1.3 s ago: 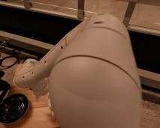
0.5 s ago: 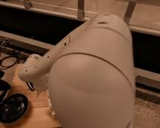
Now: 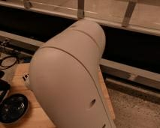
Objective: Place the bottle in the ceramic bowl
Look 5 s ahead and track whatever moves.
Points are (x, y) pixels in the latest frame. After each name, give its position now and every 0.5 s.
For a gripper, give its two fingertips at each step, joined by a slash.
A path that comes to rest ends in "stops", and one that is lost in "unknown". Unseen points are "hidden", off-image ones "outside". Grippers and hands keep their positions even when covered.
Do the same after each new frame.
robot's right gripper: (42, 101)/(59, 94) (43, 101)/(59, 94) (44, 103)/(61, 97) (47, 104)/(58, 100) (48, 104)/(57, 100) (45, 105)/(58, 99) (43, 105)/(59, 99) (41, 106)/(59, 98) (41, 106)/(59, 98) (43, 106)/(57, 100) (44, 105)/(53, 101)

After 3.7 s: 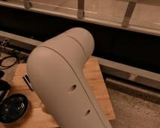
robot's right gripper: (41, 106)/(59, 98) (41, 106)/(59, 99) (44, 105)/(54, 101) (44, 104)/(51, 101) (46, 96)/(47, 96) (43, 92)/(44, 92) (42, 95)/(43, 95) (36, 94)/(37, 94) (28, 95)/(30, 94) (23, 99)/(25, 98) (18, 103)/(29, 96)

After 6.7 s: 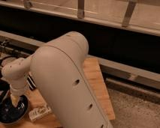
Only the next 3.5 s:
robot's right gripper: (14, 108)/(28, 98) (10, 110)/(31, 96) (11, 110)/(31, 95) (14, 107)/(36, 90) (13, 107)/(33, 91) (19, 106)/(27, 100) (23, 106)/(24, 105) (24, 107)/(25, 106)

